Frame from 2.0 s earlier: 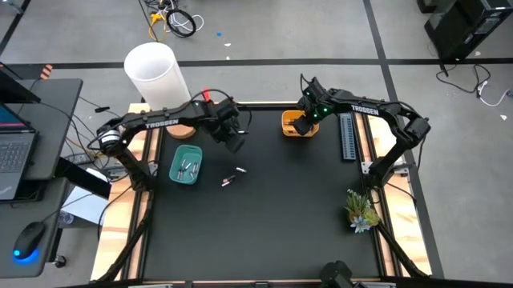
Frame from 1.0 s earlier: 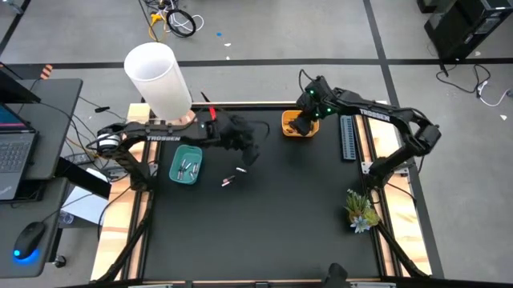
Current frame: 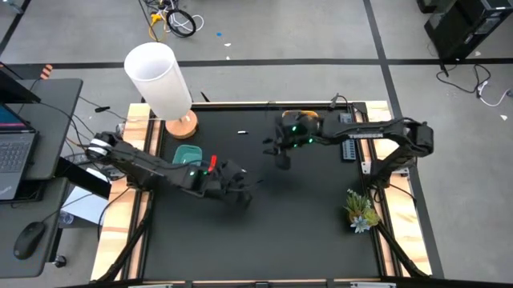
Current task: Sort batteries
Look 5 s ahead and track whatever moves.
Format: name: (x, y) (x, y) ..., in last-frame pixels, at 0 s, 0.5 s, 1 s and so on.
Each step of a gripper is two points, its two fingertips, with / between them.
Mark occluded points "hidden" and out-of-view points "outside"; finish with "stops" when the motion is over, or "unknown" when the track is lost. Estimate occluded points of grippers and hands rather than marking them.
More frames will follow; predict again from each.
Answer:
left gripper: (240, 183)/(244, 173) (236, 181)/(242, 171) (232, 170)/(237, 161) (236, 148)/(238, 139) (239, 137)/(238, 129) (241, 136)/(240, 128) (242, 136)/(241, 128) (243, 135)/(242, 128) (244, 136)/(244, 130) (244, 138)/(244, 132) (242, 142)/(241, 136)
right gripper: (263, 152)/(263, 142) (240, 151)/(240, 142) (246, 131)/(247, 123) (252, 116)/(254, 107) (253, 114)/(254, 105) (253, 113)/(255, 104) (252, 115)/(254, 106) (251, 117)/(253, 108) (251, 116)/(253, 107) (256, 108)/(258, 99) (260, 111)/(261, 102)

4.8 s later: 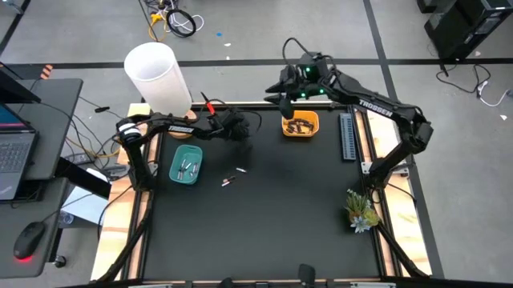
black and silver battery: hidden hidden (242, 153) (244, 150) (242, 152) (242, 152) (243, 152) (243, 152) (243, 153) (245, 153) (250, 146)
left gripper: (244, 138)/(244, 132) (238, 148)/(237, 142) (231, 159)/(231, 151) (218, 168)/(220, 160) (222, 167)/(224, 159) (225, 166)/(227, 158) (229, 164)/(229, 156) (229, 163)/(230, 155) (229, 162)/(229, 154) (229, 161)/(229, 153) (234, 157)/(234, 149)
right gripper: (264, 99)/(265, 90) (255, 130)/(256, 120) (246, 160)/(246, 150) (240, 156)/(241, 146) (243, 157)/(244, 147) (243, 157)/(244, 148) (243, 157)/(244, 149) (243, 157)/(244, 150) (243, 156)/(244, 151) (244, 156)/(245, 152) (249, 148)/(249, 144)

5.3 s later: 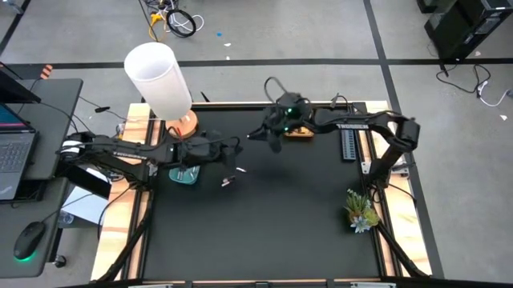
left gripper: (240, 150)/(240, 143) (256, 124)/(252, 116) (255, 129)/(252, 121) (254, 135)/(251, 126) (252, 140)/(251, 131) (247, 135)/(245, 127) (247, 148)/(246, 140) (250, 146)/(248, 138) (252, 140)/(250, 132) (252, 139)/(251, 133) (248, 139)/(247, 136)
right gripper: (248, 138)/(248, 134) (253, 121)/(254, 117) (251, 126)/(251, 122) (248, 132)/(248, 128) (245, 138)/(245, 134) (249, 138)/(249, 134) (249, 135)/(249, 132) (246, 136)/(246, 133) (243, 138)/(243, 134) (242, 138)/(242, 133) (241, 137)/(241, 129)

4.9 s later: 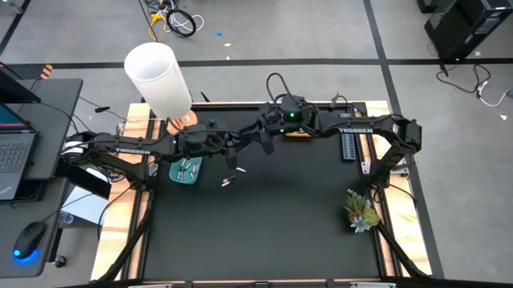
left gripper: (252, 138)/(252, 134) (228, 147)/(227, 143) (203, 156)/(203, 153) (193, 160)/(193, 156) (197, 161)/(197, 153) (208, 157)/(208, 149) (225, 171)/(227, 163) (236, 174)/(238, 166) (240, 173)/(242, 165) stops
right gripper: (240, 138)/(240, 130) (241, 136)/(241, 129) (241, 134)/(241, 127) (240, 134)/(240, 127) (243, 141)/(243, 134) (244, 155)/(244, 150) (252, 172)/(252, 166) (266, 173)/(266, 166) (273, 174)/(273, 166) (276, 172)/(275, 164) (278, 171)/(278, 163)

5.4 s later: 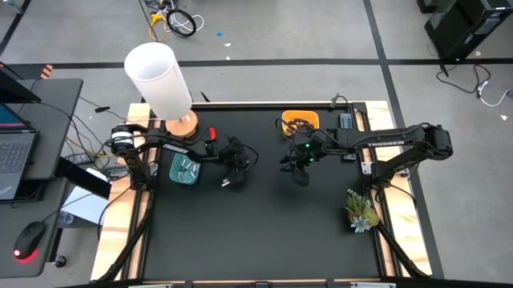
white battery: hidden hidden hidden (244, 166) (245, 166) (246, 166) (254, 163) (248, 146) (248, 119) (246, 104) (242, 107)
left gripper: (243, 170)/(244, 162) (241, 172)/(242, 165) (239, 175)/(240, 167) (236, 178)/(238, 170) (236, 175)/(237, 167) (236, 172)/(236, 165) (236, 158)/(233, 153) (240, 150)/(237, 144) (234, 114)/(228, 109) (232, 92)/(225, 89) (238, 95)/(233, 92)
right gripper: (280, 170)/(280, 162) (269, 170)/(269, 162) (257, 171)/(257, 163) (246, 172)/(246, 163) (246, 170)/(246, 164) (246, 168)/(246, 164) (254, 165)/(254, 161) (249, 149)/(249, 145) (248, 121)/(249, 117) (245, 106)/(247, 102) (241, 108)/(243, 104)

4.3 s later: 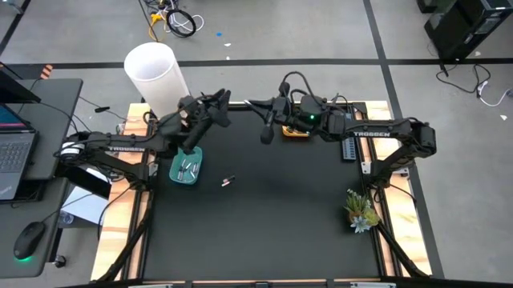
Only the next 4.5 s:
white battery: (248, 103) (242, 106) (241, 107) hidden hidden hidden hidden hidden hidden (190, 171)
left gripper: (230, 92)/(223, 89) (235, 92)/(229, 90) (244, 100)/(238, 95) (247, 102)/(242, 97) (245, 100)/(242, 97) (227, 112)/(224, 109) (207, 138)/(205, 136) (203, 157)/(203, 154) (202, 163)/(203, 156) (207, 163)/(208, 155)
right gripper: (248, 105)/(249, 101) (242, 108)/(243, 104) (240, 109)/(242, 105) (241, 109)/(243, 105) (241, 109)/(243, 101) (244, 119)/(247, 110) (243, 128)/(245, 118) (241, 129)/(243, 119) (241, 129)/(242, 120) (242, 135)/(243, 126)

